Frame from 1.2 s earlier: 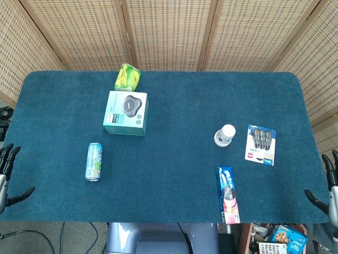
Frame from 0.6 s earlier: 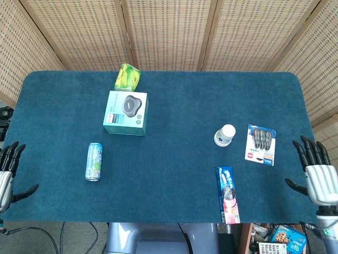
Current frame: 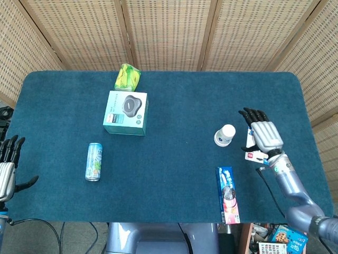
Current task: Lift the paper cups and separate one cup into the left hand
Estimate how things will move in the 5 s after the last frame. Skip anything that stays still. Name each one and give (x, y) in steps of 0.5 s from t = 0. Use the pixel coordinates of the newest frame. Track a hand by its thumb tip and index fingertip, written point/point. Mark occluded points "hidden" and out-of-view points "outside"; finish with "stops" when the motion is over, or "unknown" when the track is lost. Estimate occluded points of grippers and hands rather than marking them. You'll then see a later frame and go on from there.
white paper cup stack: (224, 135) (224, 135) (224, 135) (222, 134) (195, 142) (175, 142) (162, 140) (165, 140) (167, 139) (168, 138) (170, 137)
white paper cup: (224, 137) (224, 137) (224, 137) (221, 135) (194, 142) (173, 143) (160, 141) (163, 141) (165, 139) (167, 138) (169, 138)
left hand: (38, 176)/(25, 138) (37, 176)/(24, 137) (36, 175)/(22, 137) (36, 175)/(22, 137) (45, 163)/(36, 126) (81, 152)/(79, 119) (121, 144)/(124, 116) (146, 144)/(149, 125) (152, 144)/(156, 129) (153, 142)/(158, 131) (155, 142)/(160, 132)
right hand: (241, 148)/(239, 111) (234, 148)/(229, 120) (228, 144)/(225, 123) (222, 140)/(222, 122) (198, 146)/(198, 128) (179, 145)/(181, 128) (166, 142)/(169, 126) (169, 142)/(172, 126) (172, 141)/(174, 125) (174, 140)/(176, 125) (176, 140)/(178, 124)

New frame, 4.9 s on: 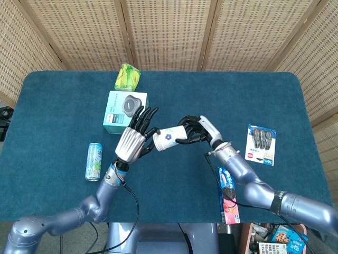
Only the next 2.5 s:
white paper cup stack: (170, 138) (172, 137) (186, 128) (202, 129) (223, 134) (220, 142)
white paper cup: (168, 138) (170, 137) (140, 141) (130, 142) (122, 150) (126, 151)
left hand: (155, 142)/(160, 132) (155, 142)/(160, 131) (138, 134)/(141, 130) (129, 136)/(132, 130) (123, 143)/(129, 131) (125, 149)/(134, 121)
right hand: (175, 140)/(178, 125) (177, 138)/(180, 123) (192, 130)/(195, 115) (206, 132)/(210, 116) (227, 138)/(228, 118) (237, 144)/(231, 108)

